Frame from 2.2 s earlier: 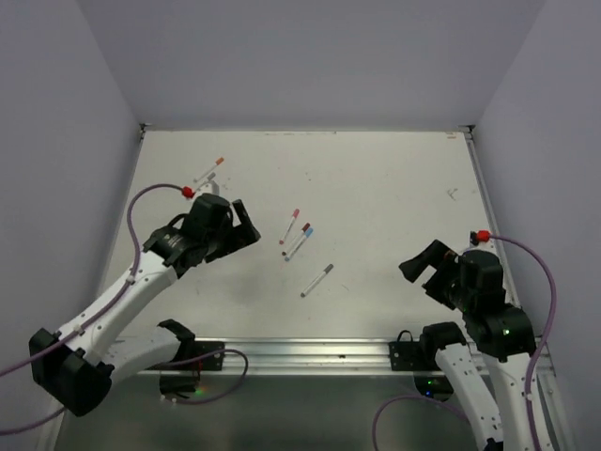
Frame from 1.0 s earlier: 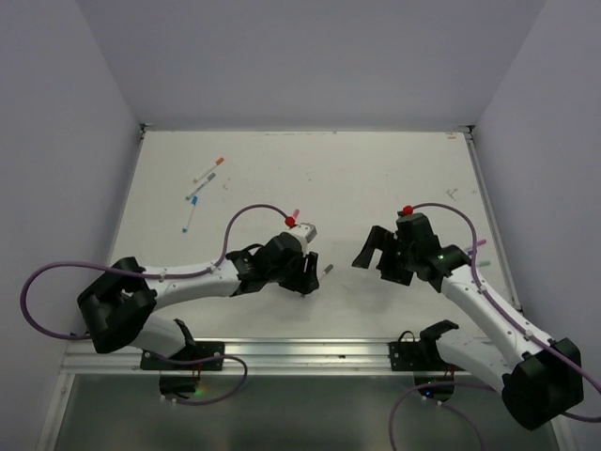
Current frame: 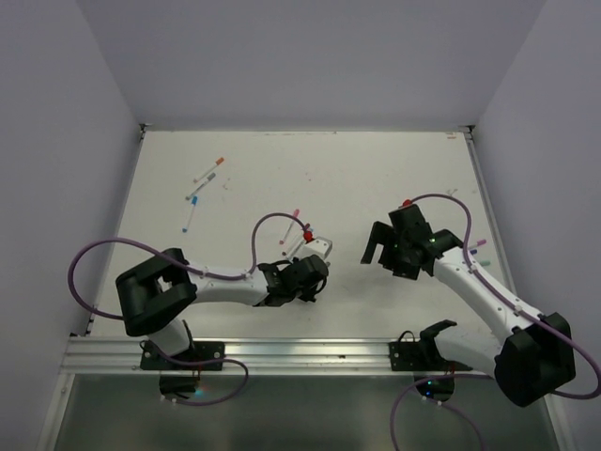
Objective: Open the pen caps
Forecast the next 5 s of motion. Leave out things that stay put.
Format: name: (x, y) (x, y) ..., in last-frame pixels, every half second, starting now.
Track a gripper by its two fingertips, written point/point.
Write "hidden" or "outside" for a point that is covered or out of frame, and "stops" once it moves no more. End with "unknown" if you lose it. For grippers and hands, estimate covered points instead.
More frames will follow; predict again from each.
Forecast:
white pen body with grey end: hidden (312, 288) (314, 289) (316, 290) (315, 292) (315, 294) (312, 295) (313, 308) (310, 303) (307, 298) (323, 301)
grey pen cap: (326, 267) (319, 271) (323, 270) (324, 271) (324, 272) (323, 273) (317, 272) (308, 252) hidden hidden (332, 247)
robot's left gripper: (313, 287)/(313, 287) (306, 294)/(306, 294) (312, 296)/(312, 296) (312, 295)/(312, 295) (312, 295)/(312, 295) (307, 297)/(322, 302) (319, 305)/(320, 305) (319, 320)/(320, 321) (304, 304)/(305, 304) (307, 306)/(309, 306) (325, 312)/(326, 312)
robot's right gripper: (363, 261)/(393, 272) (335, 258)/(354, 268) (318, 263)/(330, 268) (317, 265)/(325, 268) (318, 269)/(319, 270) (318, 272)/(320, 273) (316, 272)/(317, 272) (302, 248)/(303, 249) (320, 244)/(322, 244) (319, 255)/(321, 256) (326, 244)/(329, 245)

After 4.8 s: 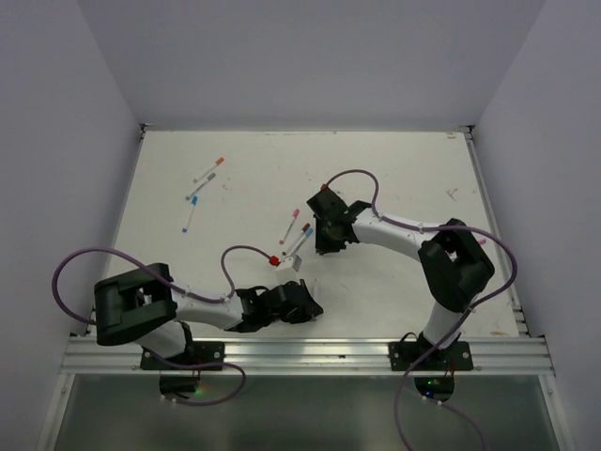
white pen body with grey end: (314, 299) (339, 303) (346, 303) (378, 312) (399, 316) stops
grey pen cap: (322, 252) (347, 239) (344, 244) (346, 248) (367, 245) (383, 249) (396, 259) stops
robot's left gripper: (319, 310)/(320, 310) (344, 314)/(345, 314) (350, 314)/(354, 313) (348, 313)/(356, 310) (342, 308)/(350, 308) (325, 309)/(335, 309) (306, 300)/(324, 299) (279, 266)/(304, 265) (286, 246)/(298, 249) (290, 249)/(302, 253) (291, 250)/(301, 253)
robot's right gripper: (320, 250)/(322, 250) (346, 239)/(348, 239) (343, 244)/(345, 244) (344, 247)/(346, 247) (374, 239)/(376, 239) (384, 249)/(387, 249) (396, 259)/(399, 260) (391, 257)/(404, 259) (386, 237)/(399, 240) (385, 240)/(398, 244) (385, 243)/(398, 246)

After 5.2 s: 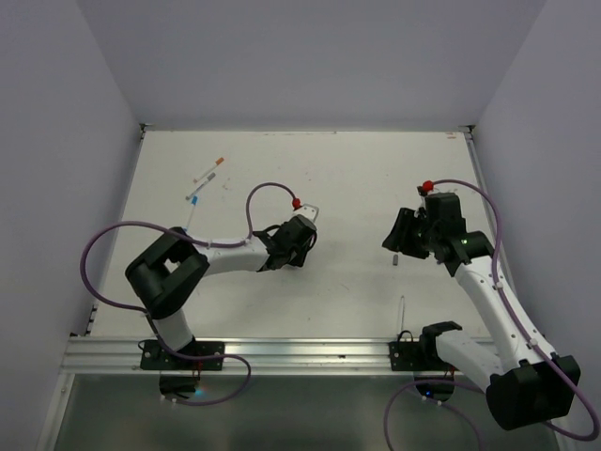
white pen body with light blue end: hidden hidden (325, 261) (338, 274) (339, 272) (338, 272) (337, 271) (336, 279) (336, 291) (337, 293) (334, 296)
light blue pen cap: hidden hidden (333, 245) (348, 256) (348, 255) (346, 254) (343, 252) (343, 236) (347, 218) (367, 241) (375, 251)
robot's left gripper: (291, 251)/(301, 255) (301, 253)/(301, 253) (328, 268)/(328, 268) (334, 282)/(334, 282) (333, 279)/(333, 280) (333, 279)/(333, 279) (327, 277)/(342, 281) (339, 285)/(340, 285) (342, 301)/(342, 301) (335, 304)/(336, 304) (336, 309)/(337, 309)
robot's right gripper: (384, 244)/(398, 247) (385, 245)/(398, 249) (368, 242)/(379, 246) (340, 246)/(349, 249) (346, 245)/(355, 249) (342, 249)/(345, 250) (340, 249)/(340, 249) (335, 244)/(336, 245) (344, 207)/(345, 208) (373, 248)/(375, 248) (376, 255)/(378, 255)

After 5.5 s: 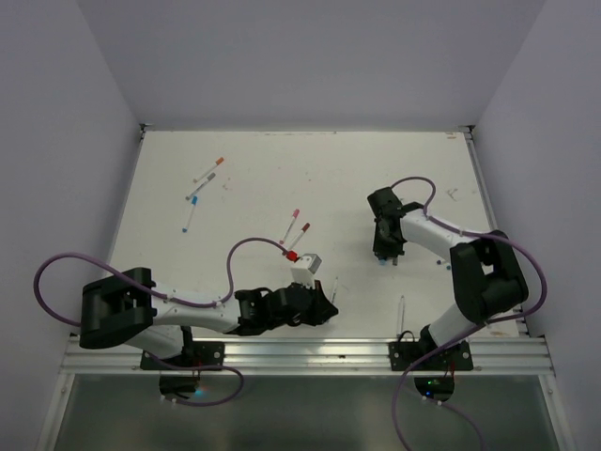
white pen body with light blue end: (332, 299) (332, 299) (332, 299) (363, 303) (382, 307) (391, 311) (396, 314) stops
robot's left gripper: (335, 309)/(336, 309) (334, 310)/(336, 310) (335, 310)/(336, 310) (359, 314)/(360, 314) (383, 320)/(384, 320) (390, 320)/(393, 321) (387, 320)/(394, 320) (329, 295)/(356, 296) (297, 230)/(324, 239) (282, 229)/(304, 239) (286, 232)/(304, 240)
robot's right gripper: (383, 257)/(384, 258) (385, 258)/(388, 258) (383, 257)/(391, 258) (392, 218)/(406, 221) (402, 227)/(420, 231) (404, 229)/(422, 234) (403, 231)/(421, 235) (399, 236)/(423, 242) (386, 241)/(421, 248) (384, 243)/(417, 249) (382, 245)/(414, 250)

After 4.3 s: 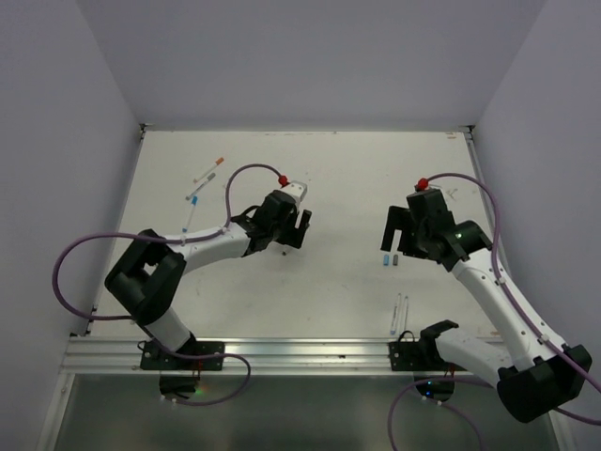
white pen body with brown end: (295, 241) (295, 241) hidden hidden (298, 242) (325, 262) (334, 270) (336, 272) (337, 272) (339, 275) (340, 277)
brown pen cap: (306, 227) (306, 227) hidden hidden (306, 227) (335, 244) (341, 251) (343, 251) (344, 251) (344, 254) (345, 256)
robot's left gripper: (279, 227)/(303, 237) (282, 231)/(302, 240) (290, 242)/(308, 251) (291, 240)/(307, 247) (296, 246)/(296, 246) (324, 267)/(325, 267) (332, 274)/(332, 275) (334, 275)/(334, 275) (336, 275)/(337, 275) (326, 276)/(346, 278) (343, 282)/(343, 282)
robot's right gripper: (386, 244)/(419, 250) (383, 245)/(416, 251) (382, 246)/(414, 251) (382, 246)/(414, 251) (382, 246)/(414, 252) (360, 244)/(385, 252) (348, 237)/(365, 247) (338, 242)/(352, 249) (339, 248)/(340, 248) stops

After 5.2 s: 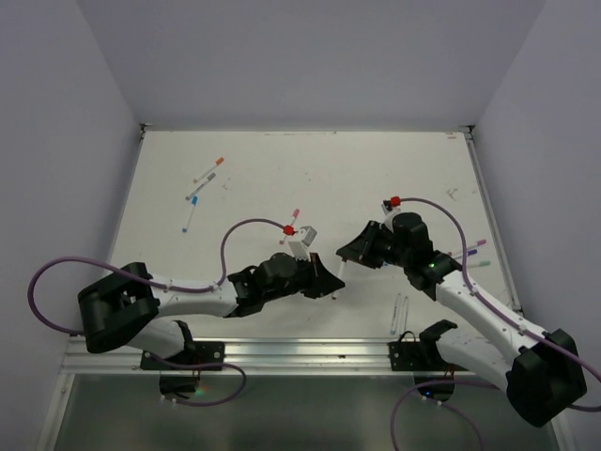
white pen body with brown end: (340, 277) (330, 300) (334, 307) (343, 319) (343, 319) (343, 319) (343, 319) (345, 320) (379, 320) (383, 317) (388, 317)
brown pen cap: (345, 256) (347, 230) (368, 239) (377, 261) stops
robot's left gripper: (342, 284)/(343, 284) (332, 308)/(332, 308) (336, 314)/(337, 314) (343, 326)/(344, 326) (343, 326)/(344, 327) (343, 326)/(344, 326) (343, 326)/(344, 326) (343, 327)/(343, 327) (379, 327)/(380, 327) (384, 325)/(385, 325) (380, 315)/(388, 317)
robot's right gripper: (339, 252)/(340, 253) (340, 225)/(341, 225) (365, 237)/(367, 237) (375, 259)/(377, 259) (377, 264)/(379, 264) (376, 261)/(379, 261) (374, 259)/(381, 260) (375, 253)/(382, 254) (397, 235)/(406, 237) (396, 245)/(404, 248) (396, 249)/(404, 251)

